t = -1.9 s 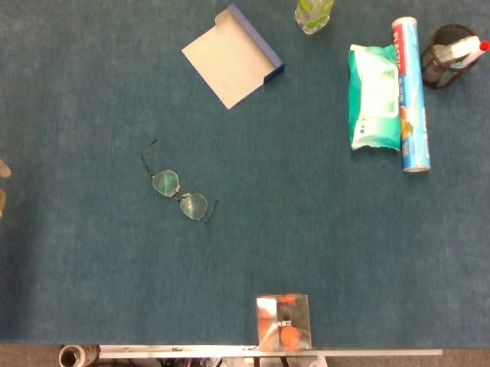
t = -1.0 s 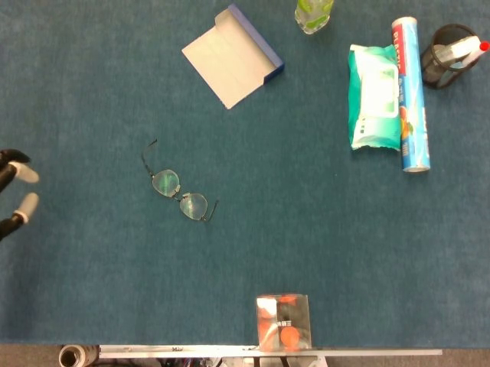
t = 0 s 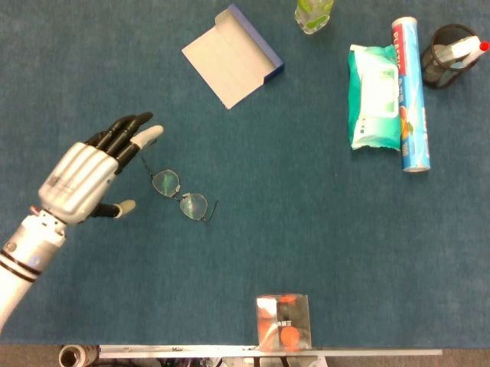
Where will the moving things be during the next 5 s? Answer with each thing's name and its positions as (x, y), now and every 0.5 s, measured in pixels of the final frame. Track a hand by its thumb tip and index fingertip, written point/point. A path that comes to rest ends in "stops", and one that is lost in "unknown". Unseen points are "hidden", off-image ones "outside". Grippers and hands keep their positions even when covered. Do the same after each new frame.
thin-framed eyeglasses: (179, 190) (179, 190) (179, 190) (179, 190) (176, 187) (158, 172) (138, 162) (121, 158) stops
five-fingered robot hand: (133, 203)/(162, 128) (142, 186)/(167, 109) (155, 177)/(176, 99) (159, 166)/(176, 88) (151, 157)/(163, 79) (124, 150)/(130, 70) (97, 145)/(98, 65) (76, 149)/(76, 69) (81, 165)/(85, 83) (58, 142)/(64, 77) (53, 133)/(61, 73)

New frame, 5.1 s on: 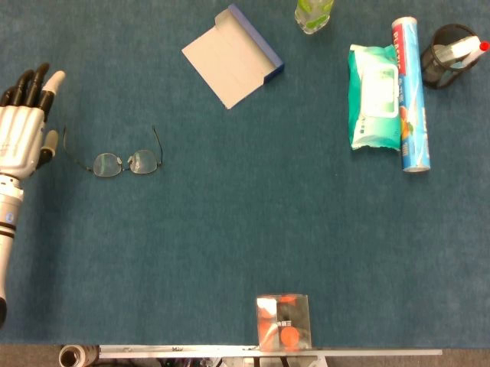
thin-framed eyeglasses: (121, 158) (132, 160) (139, 163) (144, 166) (145, 167) (145, 167) (145, 169) stops
five-fingered robot hand: (54, 132)/(62, 73) (80, 133)/(93, 75) (106, 140)/(123, 84) (128, 146)/(148, 93) (144, 151)/(166, 100) (156, 155)/(179, 106) (165, 160)/(188, 111) (169, 164)/(193, 118) (159, 159)/(182, 110) (106, 147)/(119, 88) (136, 176)/(142, 102)

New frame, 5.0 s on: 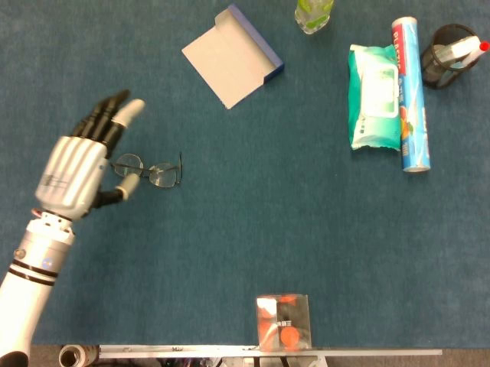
five-fingered robot hand: (136, 176)/(142, 102) (173, 185)/(189, 110) (202, 185)/(223, 110) (205, 171)/(226, 97) (193, 160)/(210, 86) (173, 155)/(186, 81) (153, 149)/(163, 77) (141, 147)/(154, 77) (141, 150)/(157, 84) (147, 156)/(163, 92) (135, 146)/(150, 81)

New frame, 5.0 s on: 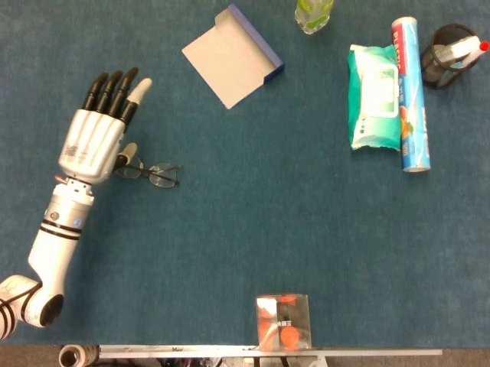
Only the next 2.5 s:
five-fingered robot hand: (134, 145)/(149, 80) (131, 151)/(146, 88) (133, 155)/(149, 94) (135, 160)/(150, 99) (104, 158)/(118, 91) (23, 199)/(30, 123)

